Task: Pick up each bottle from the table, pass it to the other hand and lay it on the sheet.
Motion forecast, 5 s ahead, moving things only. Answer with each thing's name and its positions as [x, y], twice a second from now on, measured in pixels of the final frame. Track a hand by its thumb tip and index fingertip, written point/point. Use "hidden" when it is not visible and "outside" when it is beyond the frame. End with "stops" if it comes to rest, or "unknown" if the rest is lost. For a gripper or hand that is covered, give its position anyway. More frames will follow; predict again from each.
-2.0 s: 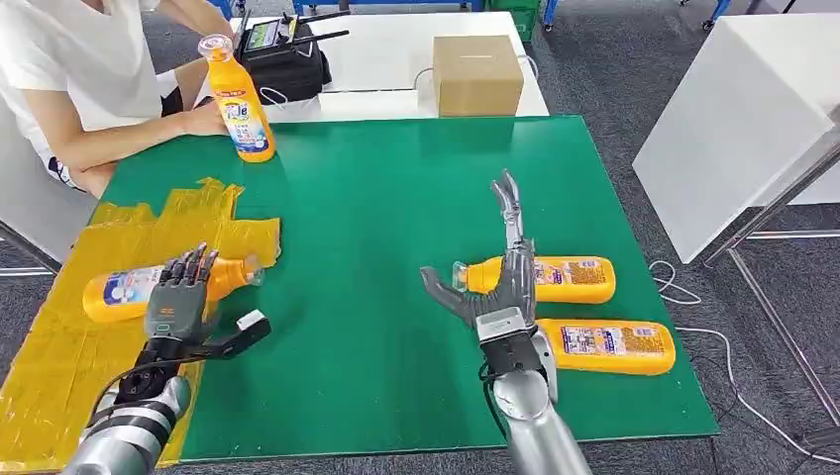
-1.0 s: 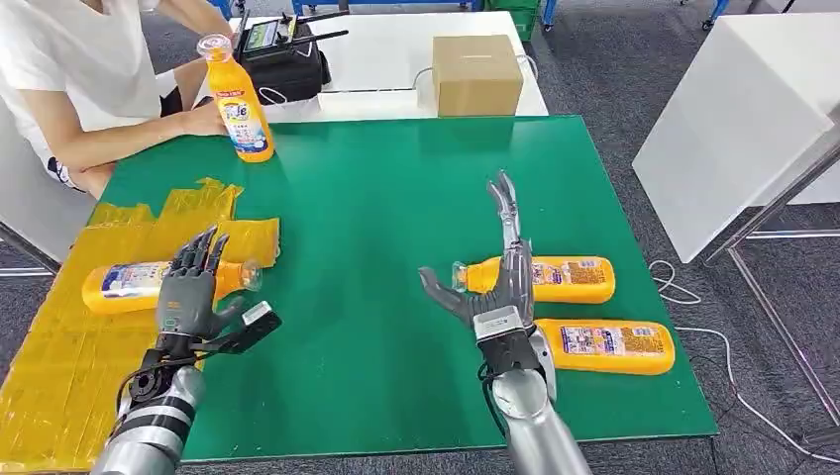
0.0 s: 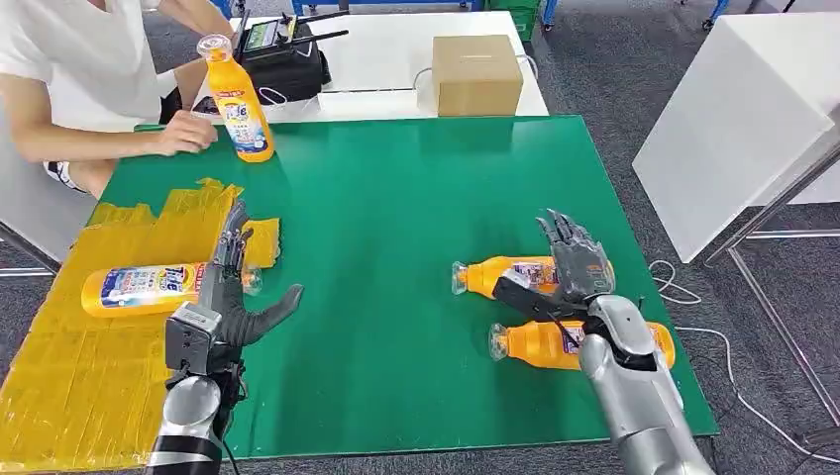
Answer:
orange detergent bottle: [167, 287] [185, 226] [203, 164] [216, 126] stops
orange detergent bottle: [538, 278] [538, 274] [537, 269] [537, 265] [538, 260] [538, 258] [538, 258] [538, 258] [538, 258] [524, 203] [523, 190]
left robot hand: [299, 287]/[241, 201] [300, 288]/[244, 203] [300, 288]/[247, 206] [299, 287]/[247, 209] [296, 285]/[245, 210] [294, 285]/[242, 210] [294, 285]/[241, 210] [294, 285]/[241, 210] [294, 285]/[241, 210] [330, 286]/[287, 204] [340, 288]/[301, 205]
right robot hand: [505, 285]/[538, 218] [511, 285]/[540, 224] [517, 286]/[541, 230] [523, 285]/[545, 233] [537, 279]/[550, 236] [541, 278]/[551, 237] [541, 278]/[551, 237] [541, 278]/[551, 237] [541, 278]/[551, 237] [512, 237]/[544, 193] [507, 226]/[546, 183]
human hand: [207, 122]/[217, 135] [213, 135]/[228, 150] [219, 147]/[239, 164] [199, 135]/[210, 148] [200, 117]/[210, 129] [201, 111]/[213, 124] stops

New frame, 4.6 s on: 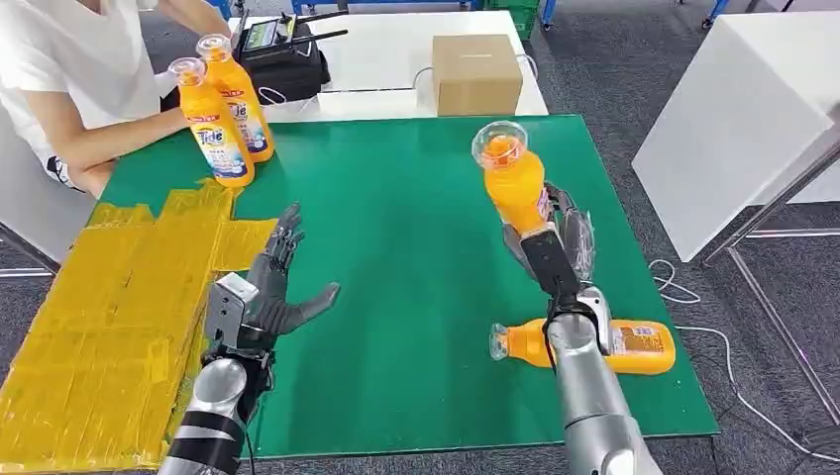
orange detergent bottle: [521, 192] [523, 190] [510, 191] [433, 203] [357, 214] [330, 222] [316, 228] [308, 228] [292, 213] [269, 188] [224, 220]
left robot hand: [337, 286]/[297, 203] [341, 288]/[302, 206] [346, 288]/[308, 207] [355, 279]/[311, 207] [364, 270]/[314, 207] [363, 270]/[313, 210] [358, 273]/[310, 213] [354, 268]/[318, 212] [331, 251]/[289, 198] [297, 223]/[243, 172] [244, 247]/[223, 190]
right robot hand: [507, 228]/[542, 184] [507, 225]/[546, 183] [494, 228]/[535, 186] [426, 253]/[459, 201] [358, 278]/[383, 217] [337, 287]/[357, 223] [328, 291]/[344, 226] [322, 293]/[339, 228] [325, 294]/[346, 217] [332, 294]/[360, 198] [390, 272]/[434, 175]

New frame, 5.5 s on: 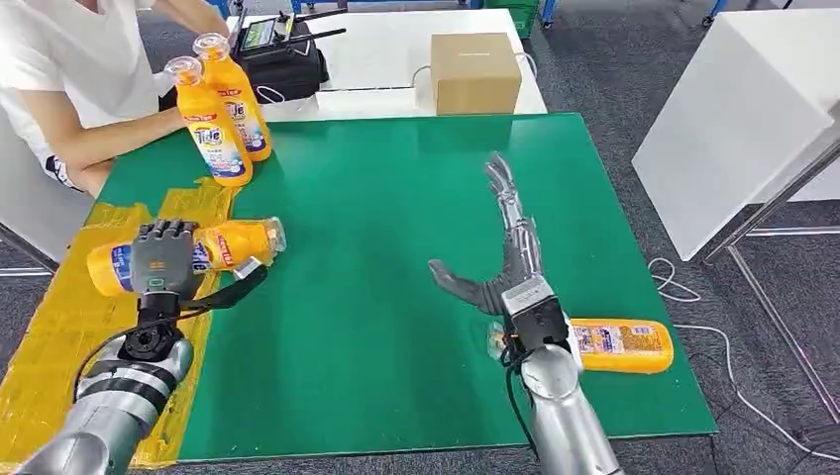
orange detergent bottle: [182, 255] [152, 280] [150, 286] [164, 282] [163, 281] [163, 281] [163, 281] [163, 281] [134, 266] [113, 197] [129, 144]
orange detergent bottle: [587, 345] [587, 345] [587, 345] [587, 345] [587, 345] [587, 345] [586, 344] [594, 341] [600, 336] [599, 329] [598, 327]
left robot hand: [210, 272]/[193, 223] [177, 299]/[164, 243] [185, 307]/[173, 246] [210, 306]/[198, 241] [259, 292]/[228, 220] [288, 310]/[248, 225] [304, 333]/[265, 237] [316, 340]/[277, 239] stops
right robot hand: [430, 264]/[486, 164] [438, 267]/[496, 169] [438, 269]/[495, 172] [437, 270]/[492, 175] [442, 273]/[494, 179] [456, 294]/[485, 207] [489, 334]/[500, 255] [533, 357]/[541, 283] [554, 357]/[567, 289] [555, 350]/[571, 282] [558, 350]/[574, 282]
human hand: [201, 110]/[213, 123] [201, 110]/[213, 123] [201, 110]/[213, 123] [201, 110]/[213, 123] [201, 110]/[213, 123] [201, 110]/[213, 123] [189, 99]/[205, 117] [165, 187]/[162, 210] [123, 236]/[100, 265] [104, 174]/[109, 209] [125, 132]/[148, 165]

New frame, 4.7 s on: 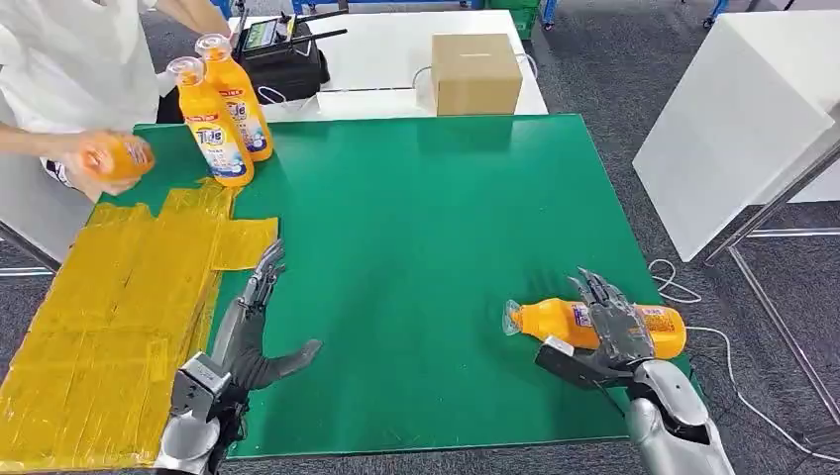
orange detergent bottle: [113, 157] [140, 135] [166, 112] [188, 94] stops
orange detergent bottle: [598, 327] [598, 328] [598, 329] [598, 329] [598, 320] [596, 310] [595, 303] [549, 245] [541, 223] [480, 227] [406, 236]
left robot hand: [319, 344]/[280, 241] [318, 346]/[280, 244] [317, 348]/[280, 247] [318, 350]/[280, 249] [322, 350]/[284, 253] [322, 349]/[285, 253] [323, 346]/[285, 249] [335, 334]/[306, 239] [350, 321]/[326, 228] [362, 306]/[341, 213] [373, 291]/[353, 197]
right robot hand: [554, 346]/[570, 277] [561, 353]/[577, 286] [569, 360]/[585, 295] [576, 362]/[593, 297] [585, 345]/[608, 277] [591, 336]/[606, 285] [591, 331]/[606, 281] [539, 278]/[569, 231] [512, 255]/[564, 231] [448, 262]/[504, 241] [375, 273]/[430, 252]
human hand: [105, 139]/[131, 177] [138, 128]/[159, 157] [171, 117]/[187, 138] [197, 108]/[210, 122] stops

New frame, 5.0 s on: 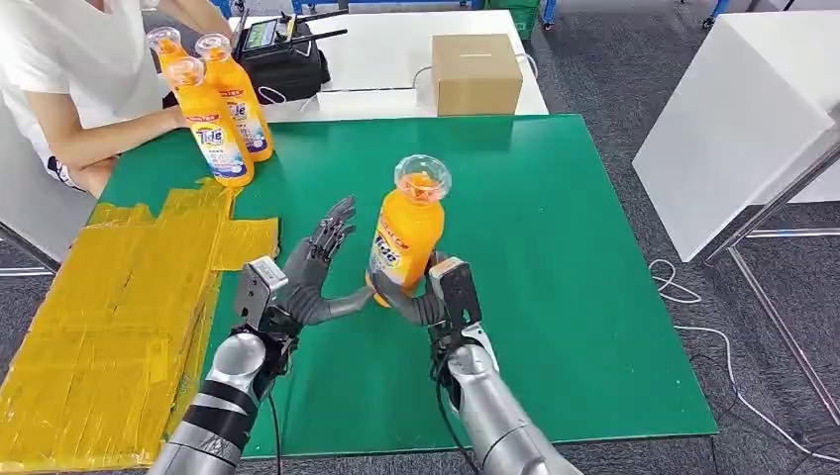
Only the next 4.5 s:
orange detergent bottle: [406, 236] [350, 243] [326, 244] [306, 244] [283, 239] [243, 216] [176, 220] [167, 236] [156, 270] [134, 307]
left robot hand: [373, 291]/[353, 197] [370, 285]/[336, 210] [359, 282]/[339, 206] [346, 278]/[319, 213] [325, 263]/[282, 216] [279, 243]/[220, 194] [208, 243]/[171, 190] [197, 255]/[173, 202] [187, 286]/[169, 235] [165, 320]/[150, 270]
right robot hand: [375, 273]/[430, 252] [339, 302]/[381, 255] [326, 306]/[355, 242] [314, 307]/[335, 235] [303, 316]/[321, 233] [320, 304]/[346, 210] [373, 276]/[420, 187] [393, 267]/[446, 181] [400, 266]/[454, 178] [400, 266]/[454, 177]

